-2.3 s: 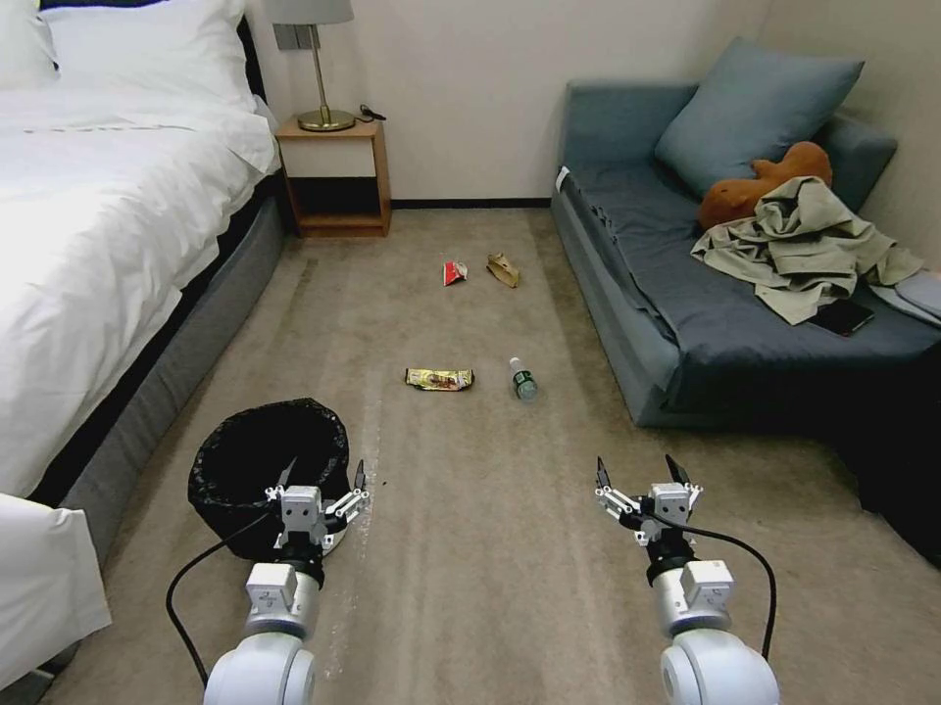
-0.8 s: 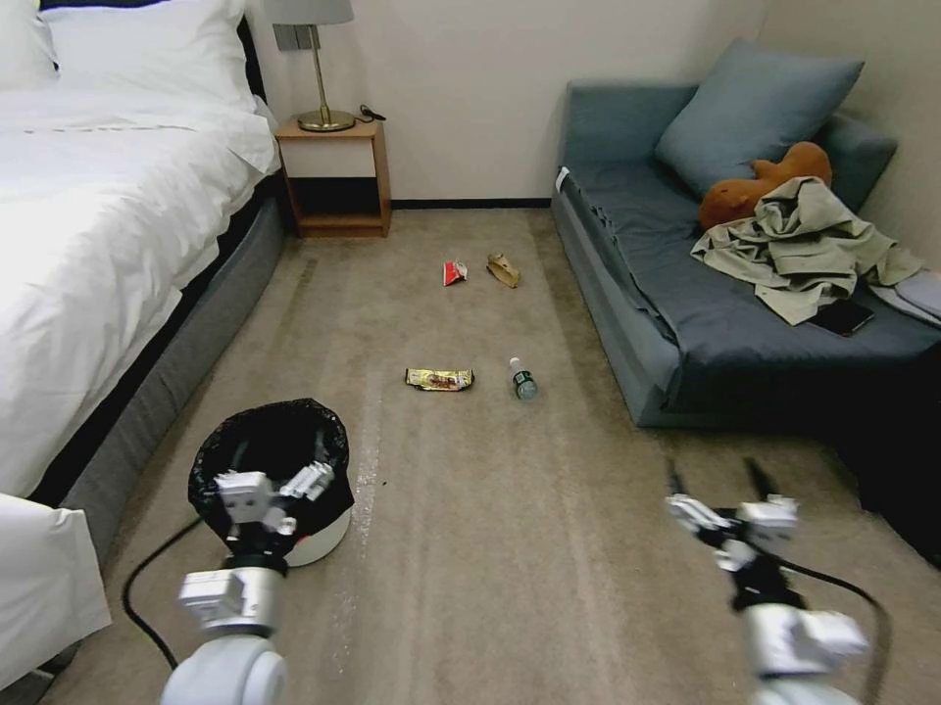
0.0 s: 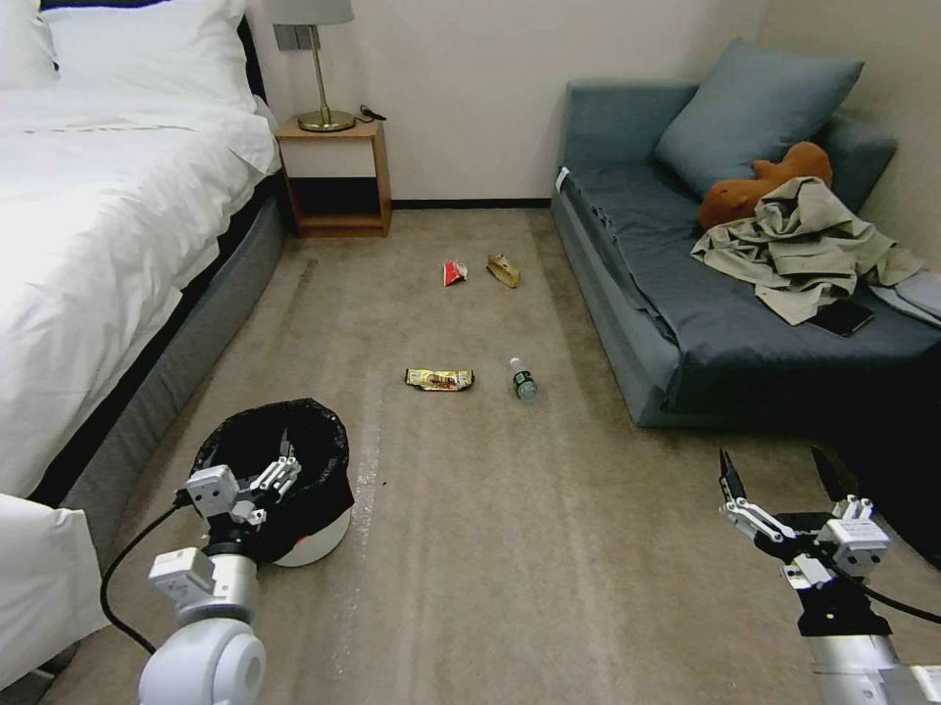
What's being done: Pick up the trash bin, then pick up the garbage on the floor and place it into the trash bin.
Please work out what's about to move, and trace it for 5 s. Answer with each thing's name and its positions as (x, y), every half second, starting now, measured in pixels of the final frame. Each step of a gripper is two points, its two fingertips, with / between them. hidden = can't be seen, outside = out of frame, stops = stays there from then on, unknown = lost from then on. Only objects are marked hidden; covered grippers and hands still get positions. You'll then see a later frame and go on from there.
robot's left gripper: (219, 455)/(288, 437) (198, 463)/(264, 439) (154, 454)/(221, 428) (135, 440)/(200, 419) (134, 455)/(195, 432) (126, 454)/(189, 434) (138, 460)/(200, 443) (173, 463)/(230, 449) (191, 466)/(225, 457) (212, 465)/(216, 464) (218, 464)/(221, 463)
robot's right gripper: (814, 455)/(725, 457) (804, 451)/(717, 455) (786, 455)/(702, 460) (781, 461)/(698, 466) (771, 465)/(691, 470) (753, 467)/(676, 472) (750, 466)/(674, 470) (757, 468)/(681, 471) (766, 465)/(689, 467) stops

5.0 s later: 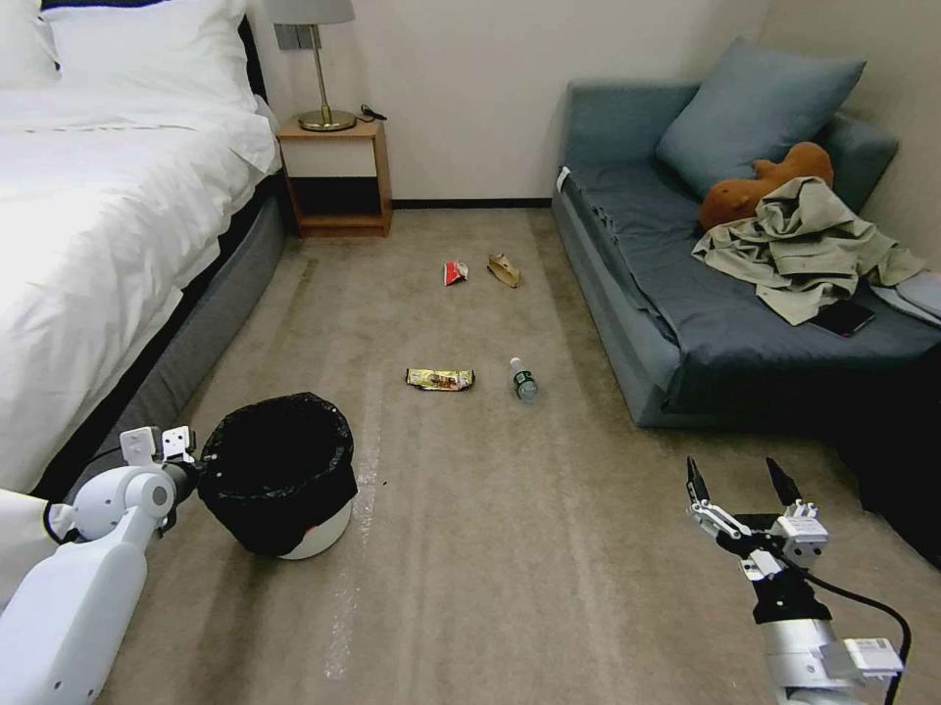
trash bin with black liner: (278, 476) (288, 476) (304, 473) (315, 464) (316, 467) (311, 469) (304, 468) stops
plastic bottle with green label: (523, 379) (523, 379) (523, 379) (523, 379) (523, 379) (523, 379) (523, 379) (524, 382) (524, 387) (525, 391) (527, 401)
yellow snack wrapper: (438, 379) (438, 379) (438, 379) (438, 379) (438, 379) (438, 379) (438, 379) (438, 382) (438, 387) (438, 391) (438, 401)
robot's left gripper: (218, 464)/(221, 463) (230, 464)/(232, 463) (243, 463)/(245, 462) (250, 454)/(252, 453) (246, 460)/(248, 459) (242, 465)/(244, 464) (229, 462)/(232, 461) stops
robot's right gripper: (769, 465)/(692, 465) (761, 462)/(684, 463) (765, 456)/(688, 458) (763, 454)/(686, 457) (755, 454)/(679, 457) (753, 455)/(677, 459) (735, 454)/(661, 464) (727, 456)/(654, 468) stops

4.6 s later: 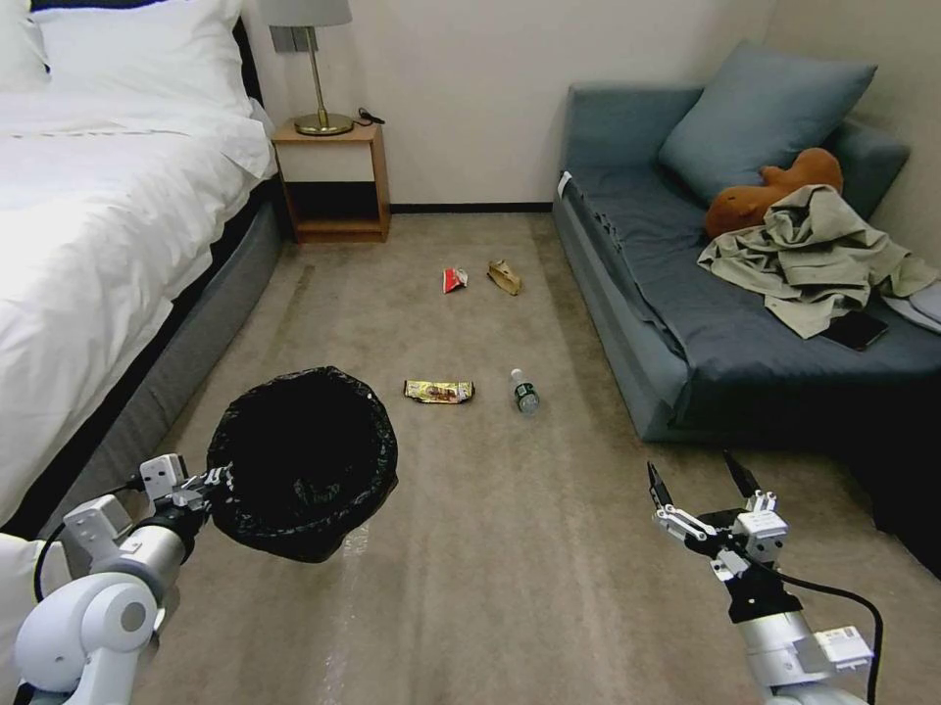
plastic bottle with green label: (525, 392) (527, 404) (529, 415) (532, 430) (536, 458) (541, 485) (545, 516) (550, 547) (553, 564) stops
yellow snack wrapper: (438, 392) (438, 403) (438, 414) (438, 428) (437, 455) (436, 481) (434, 512) (431, 542) (429, 557) stops
robot's right gripper: (725, 458)/(652, 470) (725, 458)/(652, 469) (726, 458)/(653, 469) (726, 458)/(653, 469) (723, 459)/(651, 469) (722, 459)/(650, 470) (721, 460)/(649, 470) (719, 461)/(646, 471) (703, 448)/(633, 460) (658, 427)/(598, 438) (582, 459)/(532, 467)

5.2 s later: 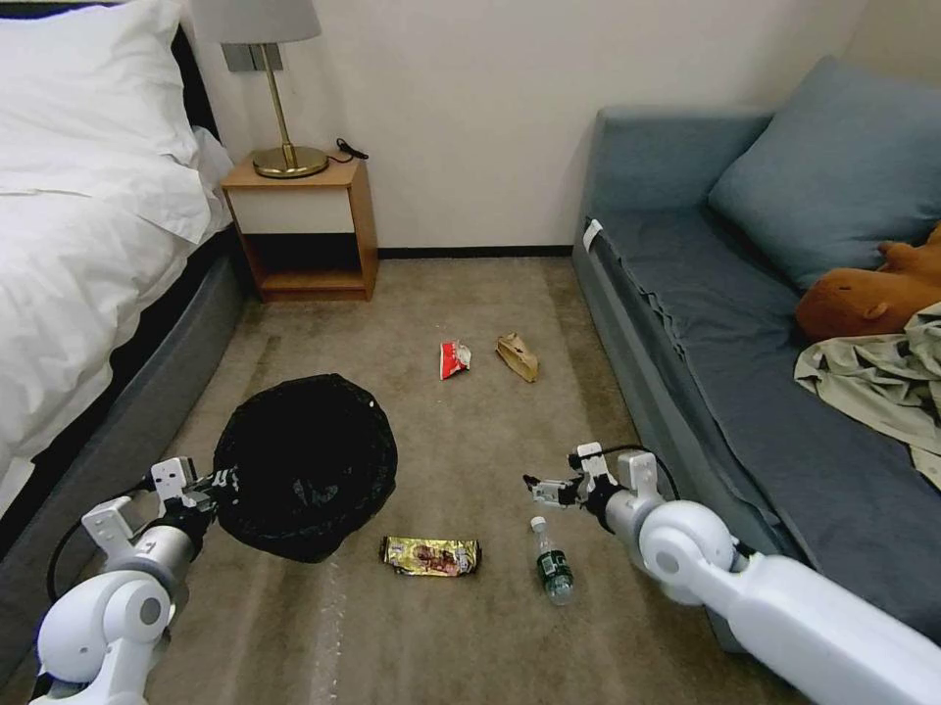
trash bin with black liner: (306, 467) (304, 470) (297, 479) (291, 479) (288, 477) (288, 477) (288, 477) (292, 471) (301, 463) (316, 464) (339, 466)
plastic bottle with green label: (553, 564) (553, 564) (553, 564) (553, 564) (562, 545) (562, 545) (558, 537) (553, 521) (550, 479) (544, 403) (469, 344)
robot's left gripper: (235, 461)/(238, 461) (236, 464)/(239, 463) (230, 471)/(232, 470) (224, 471)/(227, 470) (221, 469)/(224, 469) (220, 470)/(223, 469) (220, 471)/(222, 470) (223, 464)/(226, 463) (236, 456)/(238, 456) (259, 453)/(261, 452) (278, 449)/(280, 449)
robot's right gripper: (576, 467)/(527, 479) (579, 505)/(535, 518) (569, 526)/(529, 541) (586, 546)/(547, 560) (594, 545)/(556, 561) (591, 545)/(560, 562) (579, 549)/(562, 558) (567, 548)/(555, 554) (564, 505)/(553, 510) (569, 397)/(558, 403) (496, 351)/(483, 359)

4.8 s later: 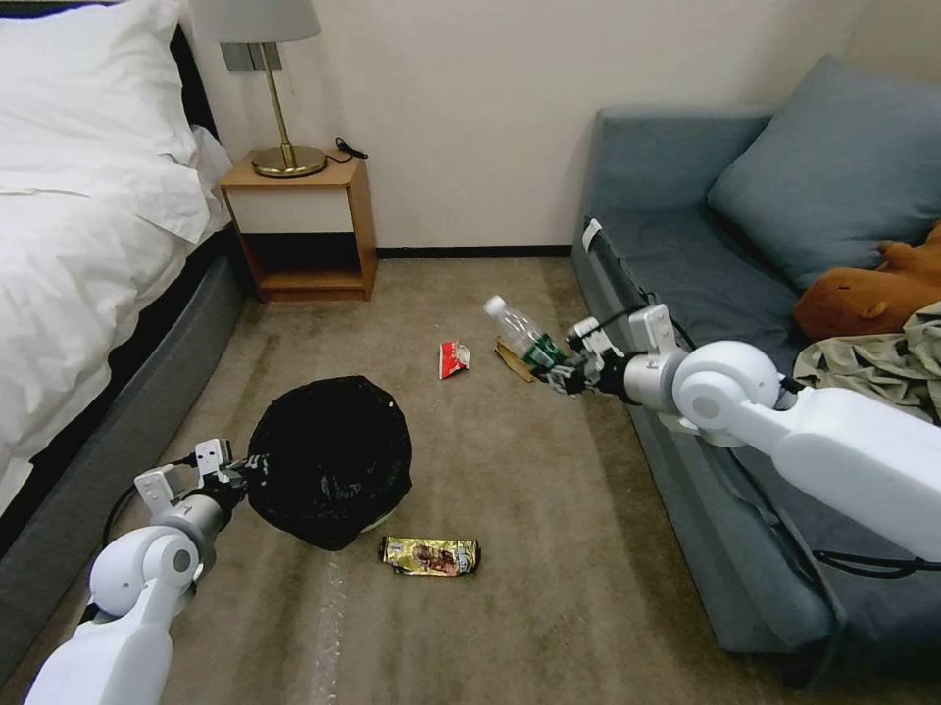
trash bin with black liner: (329, 463) (354, 470) (368, 471) (376, 464) (372, 458) (363, 456) (354, 454) (346, 452) (329, 447) (313, 442) (307, 439)
plastic bottle with green label: (534, 347) (372, 339) (312, 383) (319, 418) (328, 429) (337, 442) (347, 456) (357, 470) (340, 466) (322, 461) (318, 458)
robot's left gripper: (271, 450)/(273, 450) (296, 454)/(299, 453) (307, 452)/(309, 451) (314, 449)/(316, 448) (309, 446)/(311, 445) (308, 444)/(310, 444) (302, 446)/(304, 445) (275, 444)/(277, 443) (262, 446)/(264, 445) (247, 440)/(249, 439) (241, 438)/(243, 437)
robot's right gripper: (539, 359)/(527, 366) (396, 369)/(382, 382) (342, 410)/(328, 425) (356, 437)/(344, 450) (362, 447)/(347, 465) (376, 434)/(334, 482) (364, 413)/(319, 465) (348, 328)/(295, 380) (419, 279)/(365, 315) (458, 341)/(411, 374) (464, 417)/(430, 457)

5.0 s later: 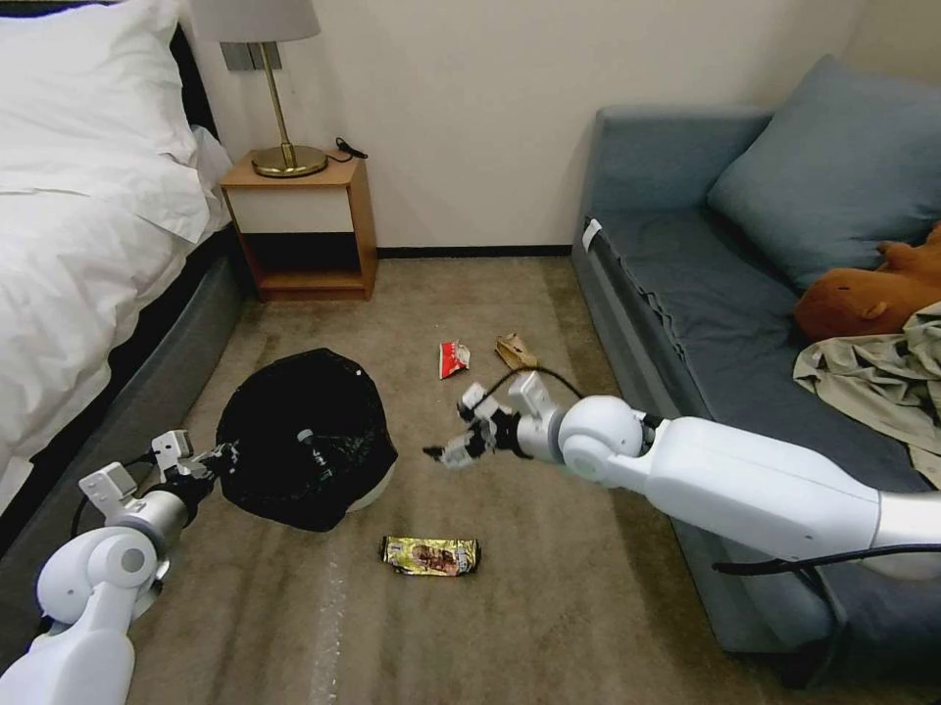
yellow snack wrapper: (429, 557) (429, 557) (429, 557) (429, 557) (430, 557) (432, 557) (435, 558) (435, 558) (435, 558) (439, 545) (443, 532)
robot's right gripper: (464, 417)/(430, 457) (485, 468)/(461, 510) (488, 497)/(470, 541) (455, 517)/(440, 562) (472, 525)/(458, 567) (483, 530)/(469, 572) (477, 531)/(463, 572) (476, 537)/(463, 580) (478, 543)/(465, 584) (474, 552)/(468, 572) (473, 548)/(472, 548)

